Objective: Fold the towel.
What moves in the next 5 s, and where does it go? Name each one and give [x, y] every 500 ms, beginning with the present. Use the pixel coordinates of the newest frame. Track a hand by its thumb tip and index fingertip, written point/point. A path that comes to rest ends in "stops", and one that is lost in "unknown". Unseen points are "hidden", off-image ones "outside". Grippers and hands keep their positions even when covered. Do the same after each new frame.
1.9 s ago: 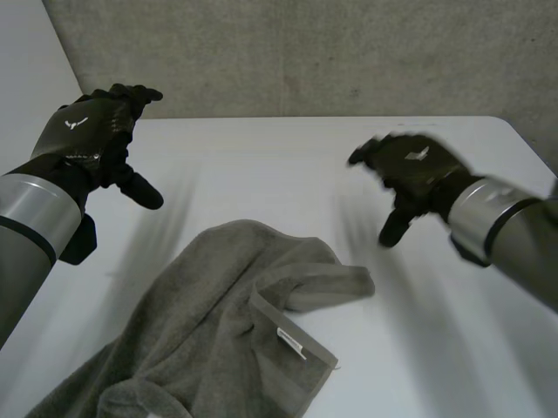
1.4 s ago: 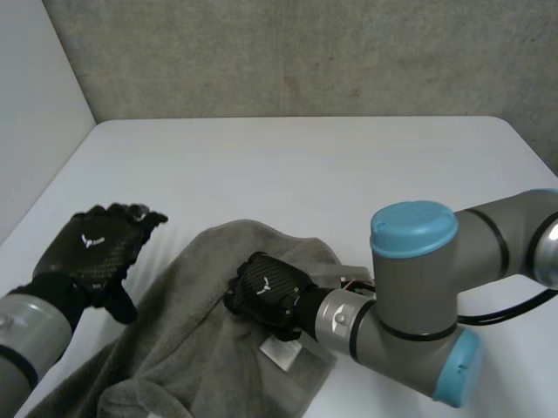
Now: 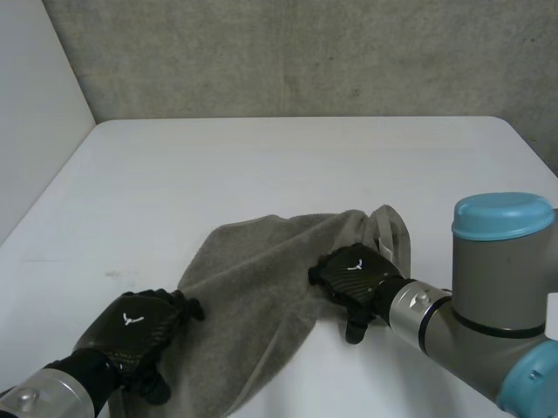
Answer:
gray towel: [248, 307] [253, 305] [255, 304] [260, 302] [263, 289] [280, 209] [279, 201] [272, 215] [273, 216] [274, 201] [278, 142]
left hand: [162, 399]/[201, 315] [226, 353]/[250, 273] [283, 364]/[296, 298] [318, 358]/[321, 305] [261, 282]/[270, 248] [236, 138]/[245, 109] [220, 174]/[237, 141] [202, 258]/[230, 219] [177, 279]/[190, 237] [136, 218]/[143, 180] [122, 139]/[128, 105]
right hand: [352, 340]/[312, 279] [351, 237]/[336, 207] [358, 234]/[346, 206] [359, 241]/[347, 213] [361, 256]/[342, 229] [349, 141]/[337, 113] [348, 179]/[333, 150] [349, 264]/[329, 232] [370, 259]/[354, 234] [392, 211]/[376, 184] [398, 144]/[380, 114]

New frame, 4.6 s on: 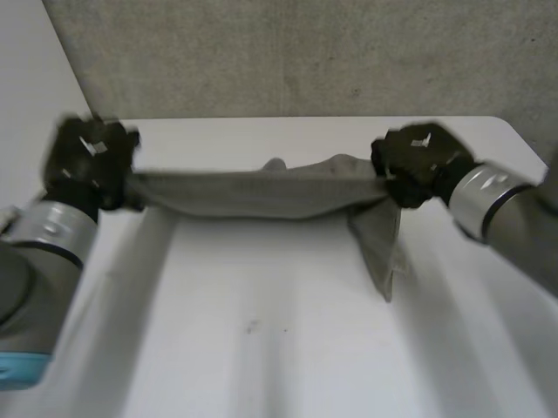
gray towel: [275, 197] [279, 128] [283, 59] [279, 128] [275, 211] [276, 214] [276, 214] [275, 212] [277, 211] [292, 223] [297, 226]
left hand: [127, 203]/[133, 165] [120, 123]/[127, 90] [113, 44]/[120, 15] [101, 118]/[109, 88] [91, 210]/[101, 178] [96, 220]/[107, 187] [96, 222]/[108, 188] [99, 227]/[111, 193] [104, 233]/[116, 201] [112, 240]/[125, 207] [116, 244]/[129, 210]
right hand: [397, 200]/[380, 172] [399, 130]/[380, 100] [401, 59]/[380, 27] [404, 153]/[382, 112] [409, 262]/[386, 218] [415, 265]/[397, 237] [410, 254]/[393, 227] [421, 240]/[405, 218] [438, 238]/[422, 219] [438, 283]/[419, 256] [440, 292]/[420, 266]

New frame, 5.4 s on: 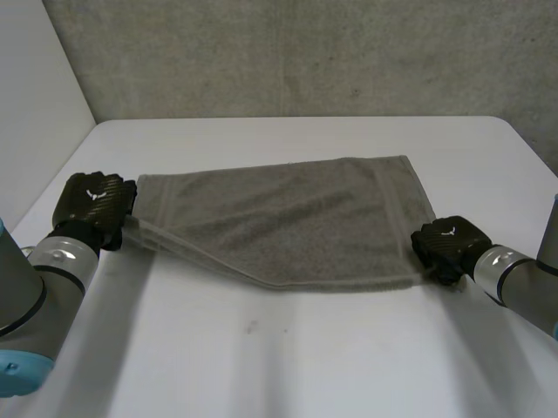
gray towel: [296, 225] [298, 225] [297, 224] [311, 251] [319, 256] [315, 233] [314, 231] [317, 233] [350, 239] [361, 240] [316, 243]
left hand: [117, 246]/[130, 212] [119, 250]/[132, 215] [122, 253]/[135, 218] [113, 300]/[138, 260] [129, 283]/[155, 247] [167, 205]/[181, 179] [165, 217]/[189, 164] [159, 248]/[192, 171] [162, 265]/[191, 183] [154, 255]/[182, 168] [155, 251]/[183, 163]
right hand: [441, 280]/[423, 259] [453, 283]/[437, 261] [454, 281]/[438, 257] [503, 320]/[480, 295] [505, 297]/[482, 270] [458, 206]/[441, 180] [461, 218]/[442, 171] [480, 247]/[459, 197] [527, 255]/[514, 229] [405, 210]/[380, 179] [275, 255]/[239, 210]

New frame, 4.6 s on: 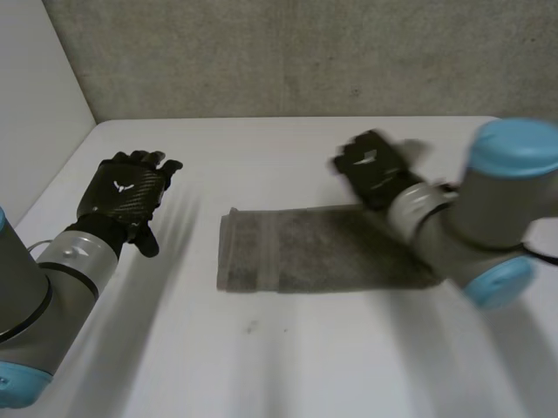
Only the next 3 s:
gray towel: [357, 239] [305, 244] [311, 245] [303, 248] [282, 255] [284, 257] [276, 260]
left hand: [153, 253]/[180, 165] [156, 250]/[184, 163] [206, 268]/[232, 188] [207, 269]/[229, 190] [167, 246]/[187, 158] [254, 270]/[268, 191] [238, 299]/[248, 225]
right hand: [366, 200]/[338, 167] [253, 268]/[214, 220] [347, 259]/[317, 219] [350, 270]/[322, 235] [268, 283]/[231, 228] [325, 253]/[299, 183] [312, 277]/[289, 214]

